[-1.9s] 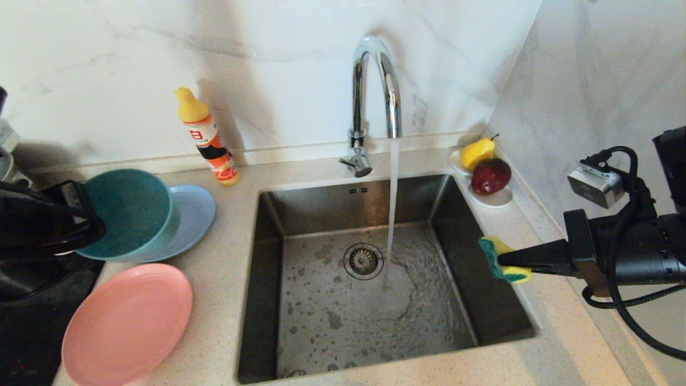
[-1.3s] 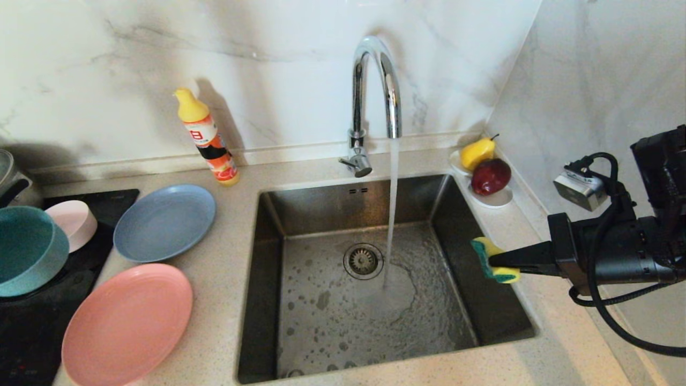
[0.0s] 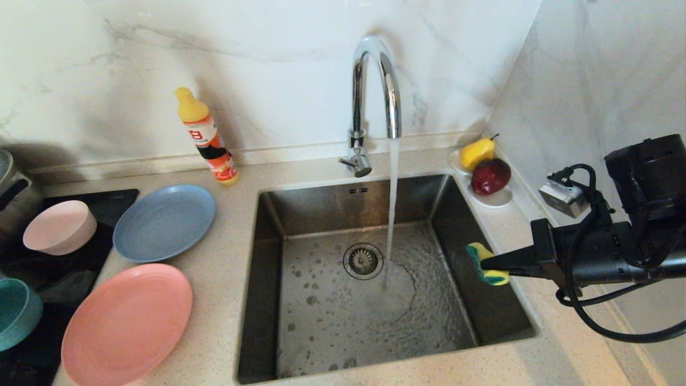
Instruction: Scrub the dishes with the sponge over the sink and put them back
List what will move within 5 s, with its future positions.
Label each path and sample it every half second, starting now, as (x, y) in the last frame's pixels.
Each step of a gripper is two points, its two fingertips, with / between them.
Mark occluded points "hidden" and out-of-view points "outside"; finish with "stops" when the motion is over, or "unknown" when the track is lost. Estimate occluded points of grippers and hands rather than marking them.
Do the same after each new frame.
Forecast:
robot's left gripper: outside outside outside (43, 258)/(55, 251) (83, 263)/(118, 242) (91, 263)/(134, 237) (110, 253)/(152, 225) (111, 247)/(153, 219) (117, 247)/(151, 224) (130, 242)/(131, 242) (113, 245)/(114, 245)

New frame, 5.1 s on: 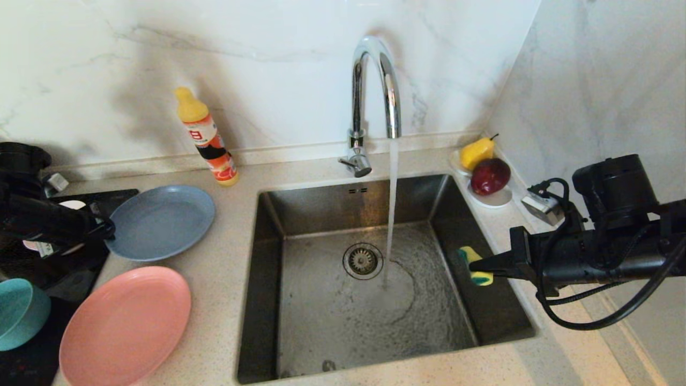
blue plate: (160, 223) (127, 186) (91, 145) (181, 170) (270, 196) (337, 218) (359, 232) (380, 246) (335, 237) (305, 233) (313, 242)
yellow and green sponge: (476, 266) (476, 266) (476, 266) (486, 261) (495, 256) (502, 253) (503, 254) (505, 254) (504, 254) (490, 258) (449, 268)
robot's left gripper: (108, 240)/(109, 240) (70, 204)/(71, 203) (15, 156)/(15, 155) (93, 138)/(94, 137) (218, 188)/(219, 188) (291, 215)/(292, 215) (335, 228)/(336, 228) (334, 235)/(334, 235) (272, 223)/(273, 223) (252, 209)/(253, 209) (242, 216)/(243, 216)
robot's right gripper: (475, 267)/(476, 267) (475, 266)/(476, 267) (475, 267)/(476, 268) (478, 264)/(479, 264) (492, 257)/(492, 257) (503, 253)/(504, 254) (505, 257)/(506, 258) (505, 255)/(506, 256) (505, 253)/(506, 253) (503, 254)/(504, 255) (469, 265)/(470, 266)

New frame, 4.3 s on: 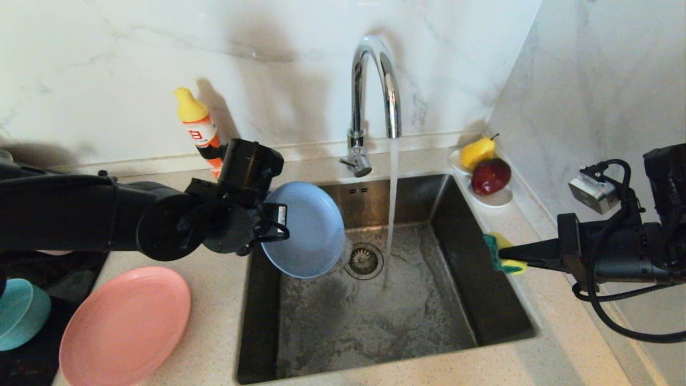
blue plate: (302, 229) (311, 239) (319, 248) (327, 258) (336, 262) (339, 266) (337, 269) (337, 266) stops
yellow and green sponge: (504, 254) (462, 265) (421, 275) (379, 285) (338, 292) (323, 291) (328, 281) (336, 283) (344, 285) (349, 284) (351, 280)
robot's left gripper: (258, 215)/(259, 215) (235, 204)/(236, 204) (248, 234)/(249, 234) (264, 244)/(264, 244) (276, 243)/(277, 243) (277, 250)/(278, 250) (275, 252)/(275, 252) (272, 254)/(273, 254) (272, 243)/(273, 243) (273, 247)/(274, 247) (272, 249)/(273, 249)
robot's right gripper: (504, 254)/(505, 254) (486, 258)/(487, 259) (430, 283)/(431, 283) (377, 289)/(378, 289) (331, 299)/(331, 299) (317, 298)/(318, 298) (330, 268)/(331, 269) (349, 250)/(350, 251) (362, 270)/(363, 271) (336, 283)/(337, 283) (319, 264)/(320, 264)

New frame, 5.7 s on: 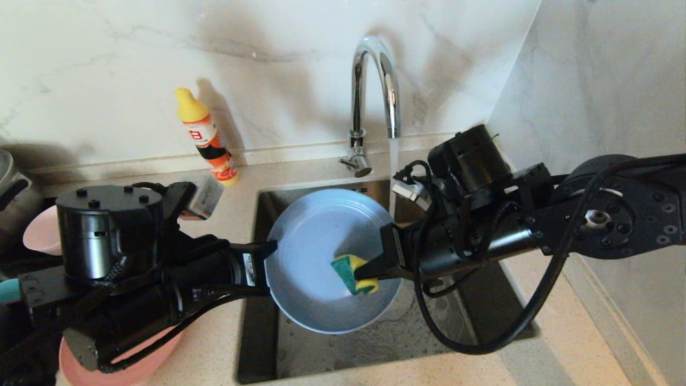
blue plate: (334, 261) (336, 264) (336, 267) (338, 261) (350, 244) (364, 244) (363, 243) (342, 238) (314, 229) (284, 216) (279, 198)
yellow and green sponge: (354, 274) (338, 276) (341, 272) (408, 248) (514, 224) (569, 239) (576, 251) (574, 253) (571, 255) (573, 256) (570, 261)
robot's left gripper: (271, 245)/(272, 245) (271, 247)/(272, 247) (273, 252)/(274, 252) (276, 247)/(277, 247) (298, 232)/(298, 232) (316, 232)/(316, 232) (341, 237)/(341, 237) (330, 244)/(331, 244) (271, 217)/(271, 217) (236, 203)/(237, 203) (230, 197)/(231, 197)
robot's right gripper: (360, 274)/(360, 274) (332, 293)/(333, 293) (344, 262)/(345, 262) (399, 251)/(400, 251) (523, 221)/(523, 221) (574, 238)/(574, 239) (579, 247)/(579, 248) (576, 249)/(576, 250) (572, 253)/(572, 254) stops

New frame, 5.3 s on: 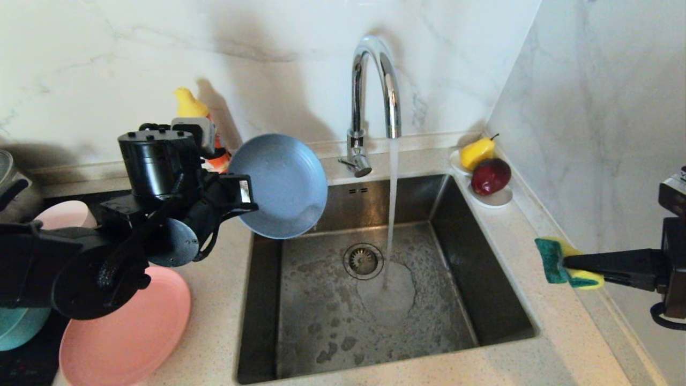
blue plate: (277, 186) (271, 169) (245, 209) (208, 216) (171, 222) (147, 227) (152, 227) (155, 229) stops
pink plate: (125, 329) (125, 329) (125, 329) (125, 329) (125, 329) (125, 329) (124, 332) (119, 346) stops
yellow and green sponge: (568, 264) (563, 259) (562, 261) (557, 260) (553, 259) (550, 258) (550, 258) (548, 260) (543, 265) (540, 269) (538, 274)
robot's left gripper: (226, 177)/(227, 177) (215, 161)/(216, 161) (188, 198)/(189, 198) (120, 215)/(120, 215) (82, 230)/(83, 229) (96, 235)/(96, 235) (91, 240)/(96, 236) (67, 252)/(101, 229) (53, 311)/(59, 308) (43, 345)/(64, 336) (48, 359)/(97, 333)
robot's right gripper: (568, 262)/(568, 263) (563, 256)/(563, 257) (561, 259)/(562, 259) (557, 259)/(558, 260) (551, 257)/(551, 257) (550, 256)/(550, 256) (550, 257)/(550, 258) (549, 256)/(549, 257) (543, 263)/(543, 264) (539, 269)/(540, 270) (538, 270)/(538, 271)

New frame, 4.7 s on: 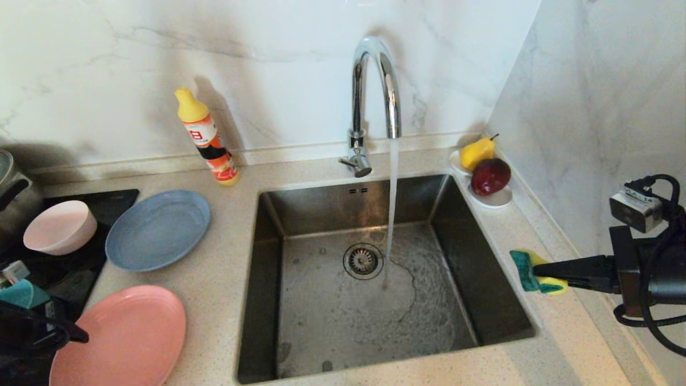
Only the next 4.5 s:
blue plate: (158, 231) (158, 231) (158, 231) (158, 231) (157, 214) stops
pink plate: (118, 348) (121, 348) (125, 347) (139, 336) (143, 316) (145, 310) (199, 306) (260, 292) (317, 272) (374, 253)
yellow and green sponge: (538, 272) (538, 275) (537, 273) (535, 273) (534, 274) (532, 274) (532, 273) (537, 271) (545, 269) (553, 267)
robot's left gripper: (45, 357)/(84, 338) (57, 358)/(108, 327) (67, 355)/(121, 320) (82, 348)/(107, 331) (83, 343)/(84, 343) (74, 327)/(75, 326) (118, 320)/(119, 320) (218, 267)/(219, 266) (289, 251)/(289, 251) (328, 246)/(329, 245)
robot's right gripper: (538, 271)/(538, 271) (537, 273)/(538, 274) (537, 273)/(538, 273) (535, 272)/(536, 272) (534, 274)/(534, 275) (531, 272)/(532, 273) (531, 273)/(532, 273) (539, 273)/(540, 274) (553, 268)/(553, 269) (555, 267)/(555, 268)

